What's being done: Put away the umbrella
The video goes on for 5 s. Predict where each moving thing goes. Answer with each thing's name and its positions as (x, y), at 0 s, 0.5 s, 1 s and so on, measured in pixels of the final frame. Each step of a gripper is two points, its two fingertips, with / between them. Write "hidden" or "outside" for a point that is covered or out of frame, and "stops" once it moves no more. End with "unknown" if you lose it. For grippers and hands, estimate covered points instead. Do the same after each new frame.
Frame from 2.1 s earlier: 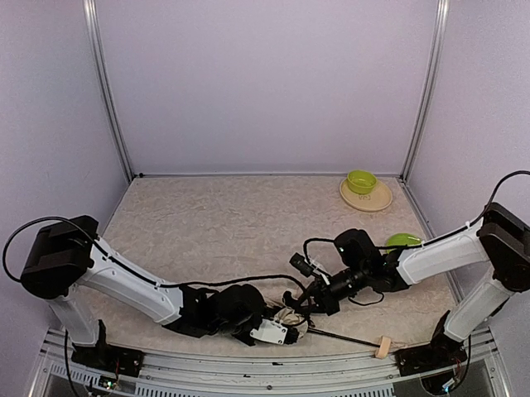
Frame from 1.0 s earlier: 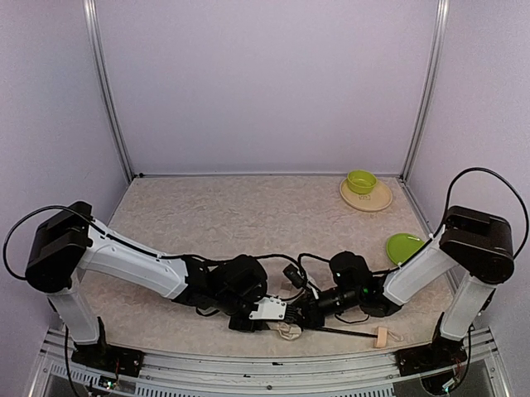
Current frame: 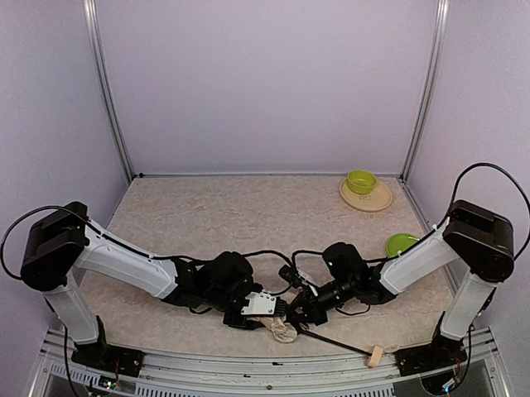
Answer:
beige and black folding umbrella: (291, 326) (300, 324) (306, 323) (308, 323) (308, 323) (310, 323) (310, 323) (311, 326) (311, 325) (314, 303) (315, 288)
robot's left gripper: (266, 302)/(262, 325) (271, 308)/(267, 324) (272, 309)/(268, 324) (273, 309)/(269, 324) (273, 310)/(269, 324) (274, 310)/(270, 325) (274, 310)/(270, 325) (275, 315)/(271, 329) (275, 313)/(271, 327) (275, 297)/(277, 311) (274, 294)/(279, 306)
robot's right gripper: (283, 320)/(283, 320) (300, 297)/(306, 288) (319, 280)/(328, 279) (300, 279)/(321, 278) (294, 286)/(316, 284) (297, 292)/(310, 292) (299, 289)/(299, 289) (296, 262)/(296, 262) (304, 274)/(311, 272) (356, 296)/(368, 300) (311, 291)/(326, 299)

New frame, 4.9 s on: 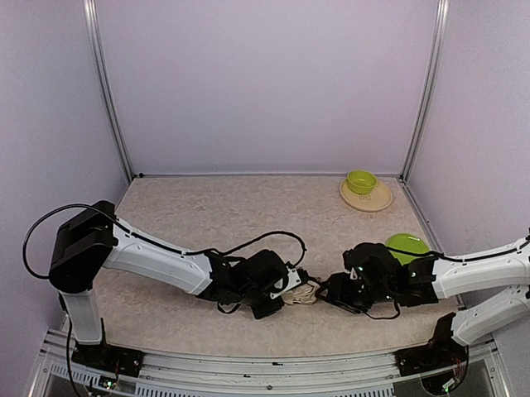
beige and black folding umbrella: (316, 289) (313, 283) (308, 276) (304, 270) (307, 271) (309, 273) (304, 277) (301, 283) (305, 286) (315, 267) (331, 243)
robot's left gripper: (273, 294)/(279, 307) (279, 293)/(286, 304) (277, 288)/(285, 298) (275, 283)/(285, 292) (283, 289)/(292, 297) (282, 289)/(293, 299) (272, 301)/(287, 331) (245, 292)/(258, 303) (260, 294)/(271, 298) (256, 276)/(268, 284) (264, 271)/(273, 290)
robot's right gripper: (316, 293)/(331, 300) (298, 291)/(312, 304) (287, 278)/(304, 296) (280, 266)/(297, 286) (289, 262)/(301, 282) (292, 271)/(298, 281) (294, 278)/(301, 284) (299, 289)/(307, 289) (301, 290)/(306, 290) (313, 277)/(314, 274) (336, 273)/(330, 265)

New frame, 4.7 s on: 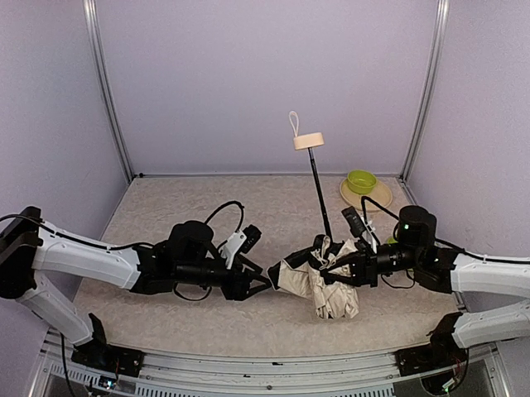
beige and black folding umbrella: (320, 258) (337, 234) (355, 220) (366, 224) (377, 215) (377, 215) (374, 213) (376, 212) (342, 209) (312, 239) (293, 259)
robot's left gripper: (261, 271)/(271, 283) (270, 256)/(278, 283) (290, 225)/(290, 261) (337, 248)/(338, 276) (352, 222)/(362, 275) (294, 234)/(288, 299) (324, 230)/(327, 274) (338, 234)/(339, 238) (307, 250)/(308, 251) (297, 279)/(297, 280) (285, 292)/(285, 293)
robot's right gripper: (322, 271)/(320, 266) (342, 269)/(335, 261) (365, 262)/(353, 249) (371, 271)/(359, 258) (367, 263)/(356, 249) (376, 259)/(364, 244) (375, 256)/(363, 242) (378, 256)/(365, 242) (345, 238)/(341, 226) (313, 245)/(316, 240) (280, 271)/(286, 267)

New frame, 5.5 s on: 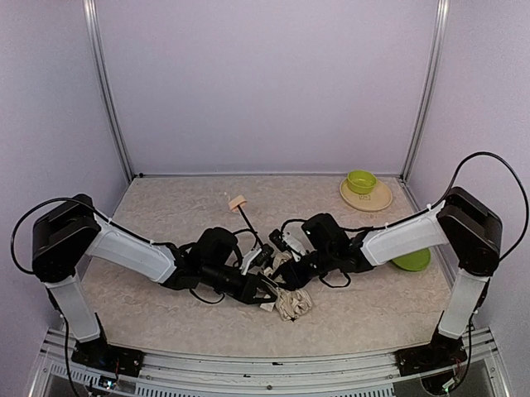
beige and black folding umbrella: (277, 277) (280, 291) (280, 293) (282, 295) (284, 298) (286, 299) (279, 296) (261, 295) (247, 297) stops
robot's left gripper: (275, 299)/(275, 299) (268, 306)/(268, 306) (268, 306)/(268, 306) (268, 308)/(269, 308) (269, 310)/(270, 310) (270, 310)/(270, 310) (269, 314)/(269, 314) (265, 308)/(265, 308) (255, 294)/(255, 294) (262, 293)/(262, 293) (262, 291)/(263, 291)
robot's right gripper: (270, 281)/(279, 275) (271, 282)/(286, 272) (275, 286)/(296, 277) (273, 300)/(300, 291) (271, 309)/(307, 301) (270, 319)/(308, 312) (288, 318)/(290, 318) (281, 311)/(283, 309) (271, 316)/(272, 314) stops

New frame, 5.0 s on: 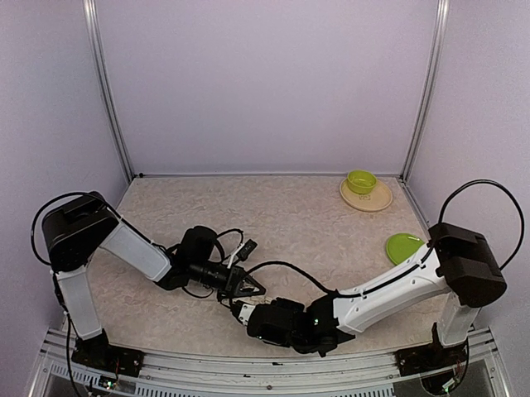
beige and black folding umbrella: (244, 299) (246, 299) (246, 299) (246, 299) (246, 299) (247, 297) (246, 298) (248, 307) (253, 312) (260, 314) (264, 317)
robot's left gripper: (263, 291)/(263, 291) (264, 289)/(264, 289) (264, 285)/(264, 285) (264, 285)/(264, 285) (264, 284)/(264, 284) (263, 281)/(266, 282) (255, 244)/(262, 246) (248, 268)/(255, 310) (271, 299)/(265, 340) (266, 303)/(261, 328) (270, 314)/(267, 324)
robot's right gripper: (267, 318)/(269, 313) (270, 327)/(277, 309) (270, 299)/(282, 277) (254, 310)/(277, 286) (249, 305)/(271, 288) (254, 303)/(264, 295) (260, 314)/(268, 306) (271, 326)/(276, 316) (274, 329)/(279, 319) (275, 326)/(280, 317) (279, 327)/(285, 317)

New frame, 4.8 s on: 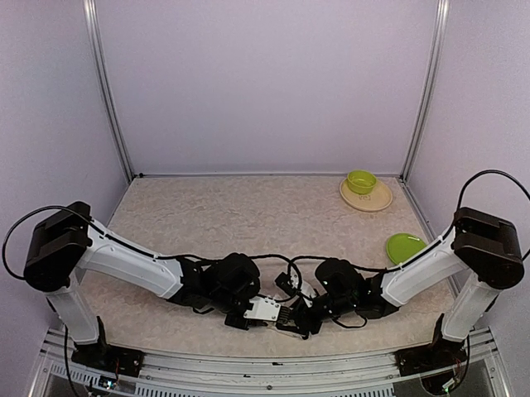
beige and black folding umbrella: (263, 315) (264, 320) (266, 323) (267, 325) (268, 328) (270, 327) (276, 323) (277, 318) (272, 314) (267, 310) (267, 306)
robot's left gripper: (268, 315)/(265, 323) (270, 316)/(266, 328) (273, 323)/(267, 335) (272, 324)/(266, 336) (272, 326)/(266, 337) (273, 326)/(267, 337) (281, 319)/(276, 332) (278, 313)/(275, 326) (274, 314)/(271, 327) (269, 302)/(265, 329) (270, 293)/(266, 335)
robot's right gripper: (277, 327)/(283, 318) (287, 328)/(294, 313) (302, 312)/(309, 296) (304, 311)/(311, 295) (295, 321)/(296, 308) (297, 312)/(297, 311) (323, 299)/(323, 299) (309, 271)/(309, 271) (298, 291)/(298, 291) (299, 287)/(299, 287) (297, 287)/(298, 287)

